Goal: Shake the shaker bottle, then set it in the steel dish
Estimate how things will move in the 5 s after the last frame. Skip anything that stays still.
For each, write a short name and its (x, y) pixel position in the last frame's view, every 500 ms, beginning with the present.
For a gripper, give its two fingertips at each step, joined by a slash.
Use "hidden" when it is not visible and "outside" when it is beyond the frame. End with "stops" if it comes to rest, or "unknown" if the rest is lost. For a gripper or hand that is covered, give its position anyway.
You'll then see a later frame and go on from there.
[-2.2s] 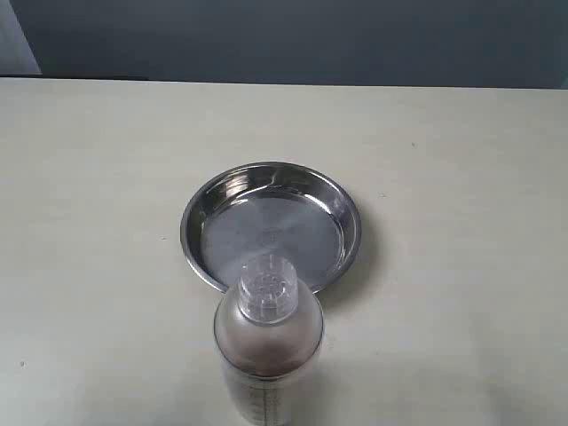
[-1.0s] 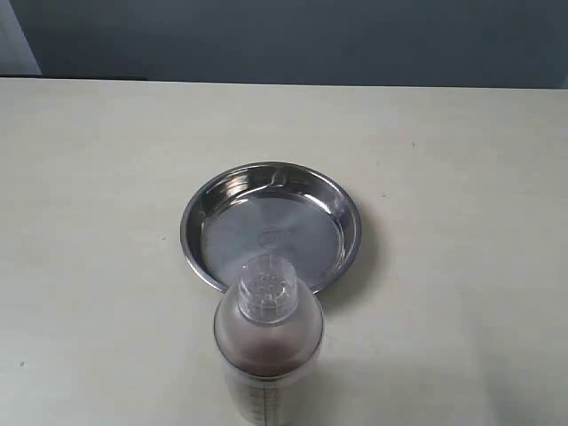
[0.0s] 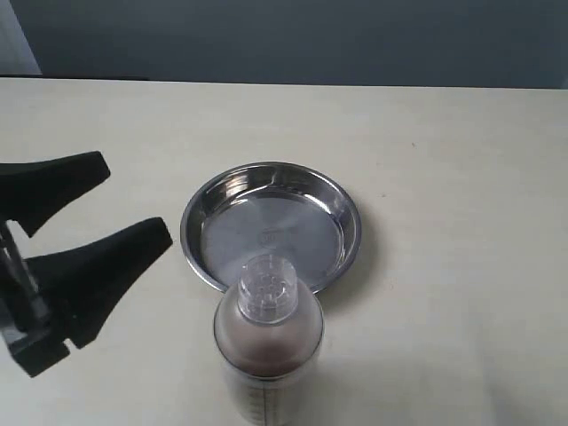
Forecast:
clear plastic shaker bottle: (268, 344) (268, 344) (268, 344) (270, 345) (274, 347) (274, 343) (275, 338) (277, 334) (287, 319) (293, 309) (245, 215)
robot's left gripper: (111, 162)/(165, 227) (198, 187)/(226, 305) (241, 197)/(267, 296) (294, 267)/(307, 405) (294, 273)/(315, 390) (291, 297)/(313, 400) (290, 291)/(314, 390) (300, 300)/(323, 393) (308, 282)/(335, 368) (315, 285)/(339, 367) (288, 176)/(332, 225)

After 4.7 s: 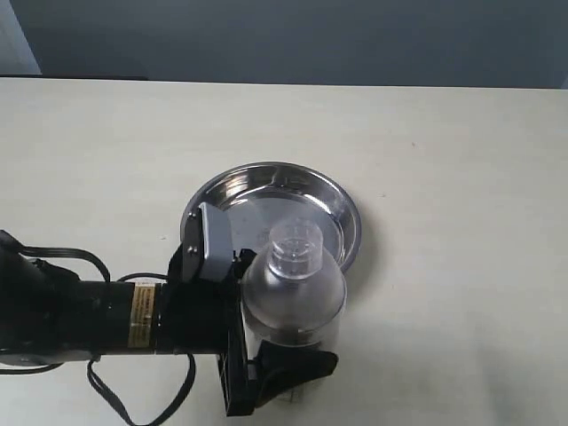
clear plastic shaker bottle: (294, 308) (206, 143) (176, 106) (187, 100) (187, 98) (202, 117) (194, 74) (193, 59) (204, 70) (213, 64) (226, 78)
robot's left gripper: (314, 283)/(340, 360) (216, 130)/(262, 143) (204, 98)/(234, 88) (217, 91)/(245, 79) (217, 91)/(246, 81) (217, 87)/(267, 115) (220, 85)/(270, 112) (202, 57)/(260, 86) (225, 36)/(296, 65) (223, 31)/(298, 72) (232, 64)/(307, 107)

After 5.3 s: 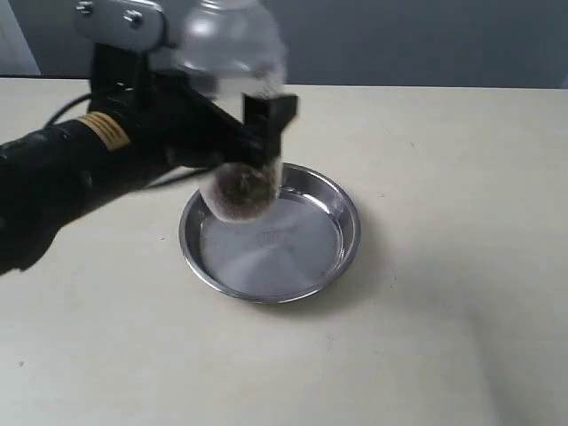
clear plastic shaker bottle: (235, 98) (251, 85) (264, 73) (264, 57) (263, 69) (255, 70) (253, 51) (295, 34) (269, 83) (242, 119) (239, 127)
robot's left gripper: (220, 79)/(295, 98) (239, 50)/(318, 84) outside/(329, 9) (256, 83)/(330, 110) (248, 9)/(333, 37) (249, 82)/(325, 120) (257, 92)/(332, 128) (270, 57)/(351, 88) (273, 56)/(355, 95) (253, 104)/(324, 157) (264, 108)/(335, 147)

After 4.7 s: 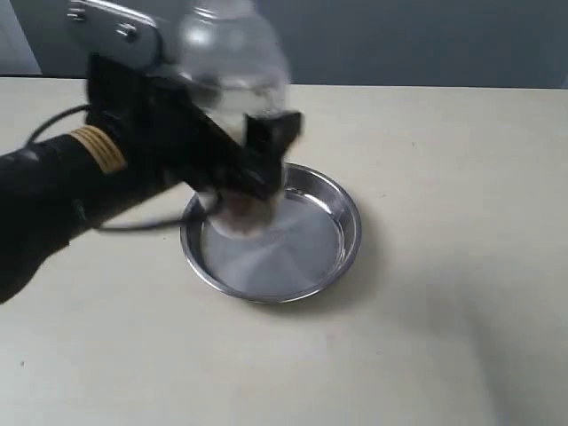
clear plastic shaker bottle: (237, 110) (240, 138) (254, 115) (262, 93) (271, 71) (278, 55) (274, 70) (266, 107) (269, 134) (266, 152) (253, 151)
robot's left gripper: (238, 89)/(312, 126) (234, 121)/(305, 147) (245, 89)/(320, 110) (277, 80)/(353, 120) outside/(375, 20) (260, 2)/(351, 35) (251, 40)/(335, 78) (247, 72)/(325, 99) (255, 110)/(327, 133) (253, 134)/(321, 157) (244, 139)/(311, 161)

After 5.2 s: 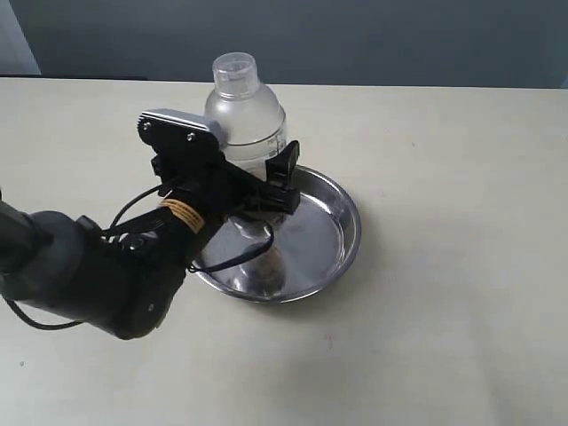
clear plastic shaker bottle: (248, 150) (275, 161) (277, 165) (301, 182) (284, 178) (274, 174) (278, 177) (281, 177) (283, 177) (280, 173) (280, 164)
robot's left gripper: (233, 129)/(298, 144) (261, 137)/(322, 158) (261, 139)/(321, 164) (288, 150)/(342, 191) (269, 150)/(326, 181) (263, 156)/(320, 179) (268, 158)/(325, 183) (270, 157)/(327, 182) (274, 157)/(331, 183) (269, 155)/(326, 179) (269, 139)/(328, 163)

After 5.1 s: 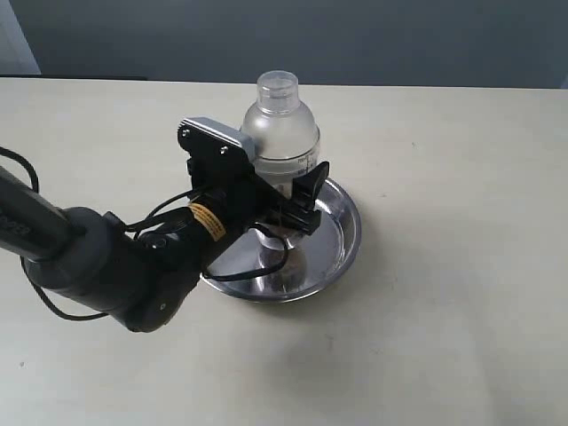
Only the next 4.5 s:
clear plastic shaker bottle: (280, 162) (272, 174) (278, 176) (284, 178) stops
robot's left gripper: (268, 139)/(327, 163) (258, 153)/(317, 175) (260, 153)/(318, 174) (275, 157)/(331, 183) (282, 155)/(340, 195) (269, 130)/(337, 172) (266, 84)/(342, 129) (267, 7)/(324, 48) outside outside

